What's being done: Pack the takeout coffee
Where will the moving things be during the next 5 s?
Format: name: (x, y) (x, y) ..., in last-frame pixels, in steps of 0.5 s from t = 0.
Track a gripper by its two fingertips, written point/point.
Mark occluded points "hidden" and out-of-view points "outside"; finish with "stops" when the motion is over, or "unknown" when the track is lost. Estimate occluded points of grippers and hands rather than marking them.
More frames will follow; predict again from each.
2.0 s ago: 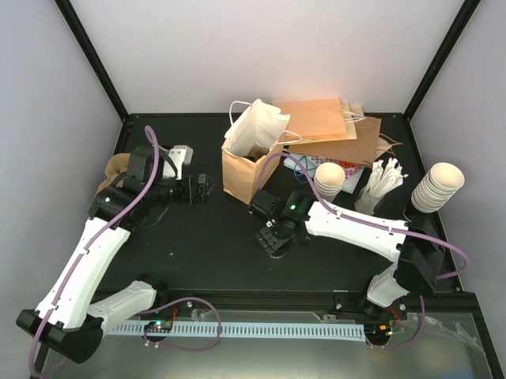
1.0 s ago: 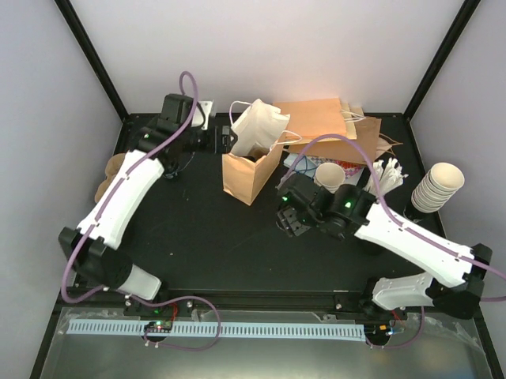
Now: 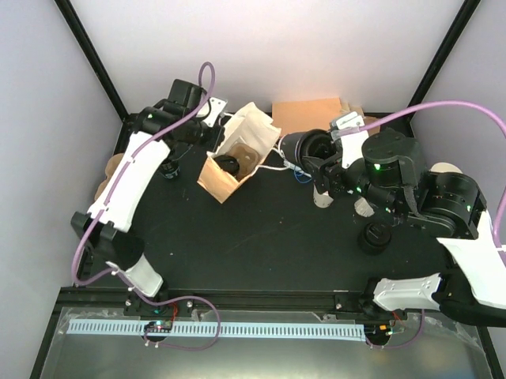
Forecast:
orange paper bag with white handles: (240, 154) (242, 183) (247, 209) (248, 220) (254, 223) (264, 221) (266, 225) (261, 226) (257, 225) stops
black lidded coffee cup: (304, 148) (274, 182) (263, 215) hidden hidden hidden hidden hidden hidden hidden hidden
black lidded coffee cup: (226, 167) (230, 192) (231, 209) (236, 218) (240, 222) stops
brown pulp cup carrier: (238, 163) (240, 189) (243, 204) (244, 215) (247, 219) (253, 219) hidden hidden hidden hidden hidden
robot's left gripper: (223, 139)/(223, 139) (227, 173)/(227, 173) (229, 197)/(229, 197) (234, 208)/(234, 208) (236, 212)/(236, 212) (240, 212)/(241, 213) (243, 210)/(251, 221) (215, 175)/(239, 189) (218, 164)/(241, 165) (236, 176)/(254, 174) (246, 178)/(260, 175)
robot's right gripper: (305, 159)/(333, 144) (275, 190)/(297, 172) (268, 222)/(286, 202) (265, 229)/(284, 209) (261, 224)/(281, 206) (269, 232)/(290, 217) (270, 229)/(291, 216) (266, 232)/(286, 217) (263, 237)/(279, 220) (262, 232)/(280, 217) (260, 227)/(281, 215)

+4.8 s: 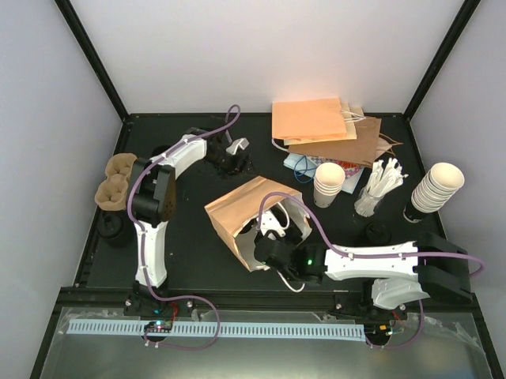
orange paper bag with white handles: (255, 222) (255, 223) (254, 230) (254, 235) (255, 237) (256, 239) (256, 239) (258, 239) (259, 238) (256, 237) (253, 238)
black lidded coffee cup: (244, 223) (242, 223) (240, 228) (239, 233) (238, 235) (239, 238) (240, 237) (241, 237) (242, 236) (238, 234) (235, 233)
robot's left gripper: (243, 177)/(258, 174) (248, 181)/(261, 178) (252, 185)/(264, 183) (256, 193)/(268, 192) (259, 195)/(269, 194) (264, 198)/(269, 197) (264, 198)/(269, 198) (265, 197)/(268, 197) stops
robot's right gripper: (261, 229)/(281, 215) (261, 226)/(280, 212) (264, 233)/(274, 212) (267, 239)/(273, 217) (269, 238)/(276, 216) (265, 240)/(273, 219) (265, 238)/(274, 217) (264, 235)/(274, 215) (265, 235)/(275, 216) (263, 234)/(273, 213) (262, 231)/(272, 211)

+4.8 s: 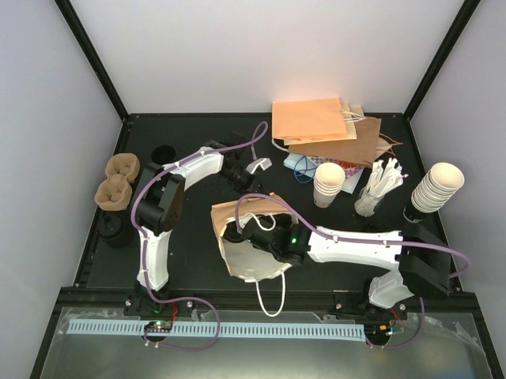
orange paper bag with white handles: (253, 237) (254, 240) (255, 243) (256, 247) (259, 247) (261, 244) (257, 231) (253, 219) (249, 208) stops
black lidded coffee cup: (234, 231) (236, 235) (238, 238) (239, 242) (240, 242) (241, 237) (238, 229) (235, 220) (232, 213) stops
robot's left gripper: (268, 199)/(268, 199) (268, 199)/(268, 200) (269, 202)/(269, 202) (269, 205)/(269, 205) (270, 207)/(270, 207) (267, 207)/(275, 207) (230, 158)/(242, 154) (207, 153)/(221, 150) (214, 166)/(226, 172) (223, 168)/(225, 169) (223, 169)/(224, 169)
robot's right gripper: (262, 231)/(272, 211) (263, 232)/(273, 212) (266, 237)/(274, 216) (266, 241)/(274, 221) (268, 243)/(276, 222) (268, 239)/(275, 217) (260, 224)/(269, 204) (256, 219)/(265, 200) (255, 221)/(264, 201) (255, 223)/(262, 202) (256, 226)/(263, 205)

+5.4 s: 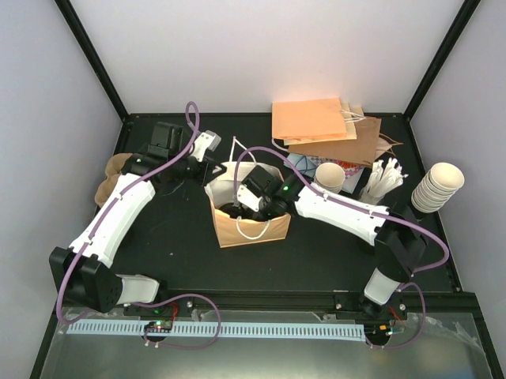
orange paper bag with white handles: (248, 206) (251, 207) (252, 205) (252, 199) (250, 192) (246, 185) stops
black lidded coffee cup: (263, 212) (264, 213) (263, 205) (263, 197) (258, 190) (252, 184) stops
black lidded coffee cup: (232, 214) (236, 217) (241, 213) (241, 210) (237, 206) (233, 202) stops
robot's left gripper: (224, 169)/(225, 169) (225, 171)/(226, 172) (230, 175)/(231, 175) (228, 174)/(228, 174) (225, 174)/(225, 174) (219, 169)/(223, 171) (201, 163)/(218, 169) (177, 179)/(198, 185) (173, 179)/(195, 186) stops
robot's right gripper: (256, 224)/(264, 203) (256, 225)/(268, 196) (243, 205)/(261, 177) (243, 183)/(267, 156) (312, 142)/(352, 137) (361, 173)/(381, 176) (373, 169)/(387, 174) (371, 167)/(382, 172) (372, 168)/(383, 172) (373, 168)/(381, 172) (377, 169)/(378, 170)

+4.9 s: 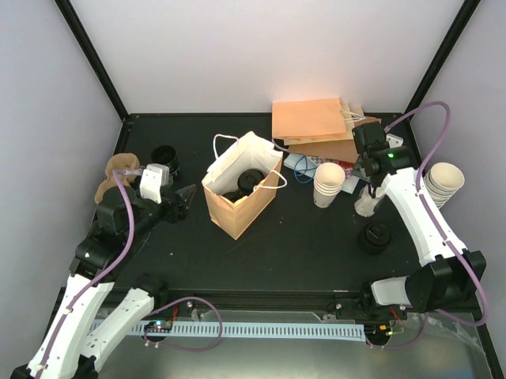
white wrapped straw: (372, 185) (373, 179) (353, 173) (316, 167) (280, 161) (259, 158) (251, 158) (255, 163) (260, 168) (265, 173) (266, 170)
robot's left gripper: (173, 180)/(195, 187) (174, 180)/(196, 186) (175, 179)/(197, 186) (175, 178)/(197, 185) (173, 179)/(195, 186) (171, 181)/(194, 189) (171, 182)/(194, 189) (171, 182)/(194, 189) (172, 182)/(195, 189) (172, 182)/(195, 189) (176, 191)/(199, 197)
robot's right gripper: (376, 171)/(377, 172) (385, 158)/(385, 159) (390, 154)/(390, 154) (353, 143)/(353, 143) (310, 141)/(310, 141) (285, 132)/(285, 132) (272, 138)/(273, 138) (265, 152)/(266, 151) (258, 157)/(279, 144) (275, 149)/(299, 134) (298, 181)/(325, 167)

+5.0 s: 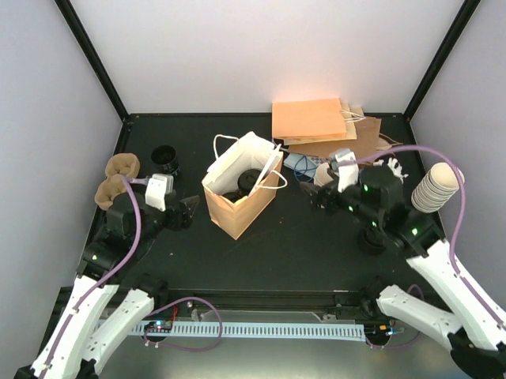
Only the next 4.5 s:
robot's left gripper: (175, 192)/(198, 198) (161, 206)/(189, 202) (158, 203)/(187, 198) (152, 195)/(183, 191) (141, 192)/(171, 187) stops
robot's right gripper: (300, 184)/(327, 170) (316, 206)/(346, 194) (322, 203)/(354, 196) (343, 194)/(376, 193) (343, 187)/(374, 185) (343, 177)/(375, 174) (345, 174)/(378, 171) (363, 176)/(363, 176) (353, 188)/(353, 188) (344, 189)/(344, 189)

